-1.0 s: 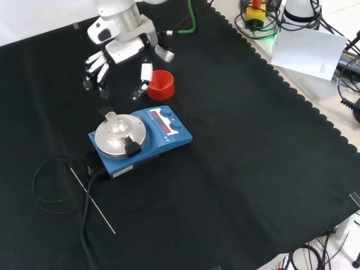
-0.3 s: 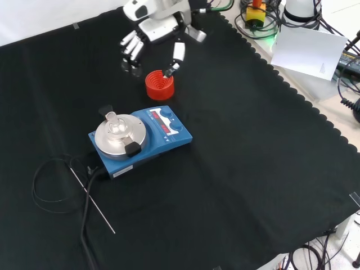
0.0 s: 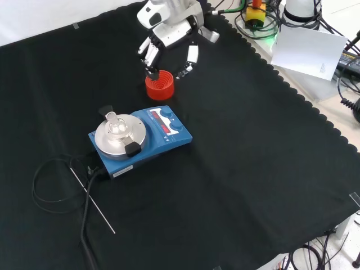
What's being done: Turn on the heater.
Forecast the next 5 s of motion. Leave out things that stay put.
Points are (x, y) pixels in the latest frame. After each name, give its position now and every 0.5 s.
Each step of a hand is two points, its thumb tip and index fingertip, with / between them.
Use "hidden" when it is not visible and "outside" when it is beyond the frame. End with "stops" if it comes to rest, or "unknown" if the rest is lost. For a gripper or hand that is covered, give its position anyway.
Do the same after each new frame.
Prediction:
white and black robot hand: (177, 78)/(154, 77) (193, 89)/(172, 93) (199, 94)/(180, 103) (201, 97)/(179, 107) (201, 101)/(178, 113) (198, 104)/(176, 117) (196, 104)/(174, 118) (194, 105)/(174, 119) (194, 107)/(173, 120) (195, 110)/(174, 124) (195, 110)/(174, 124)

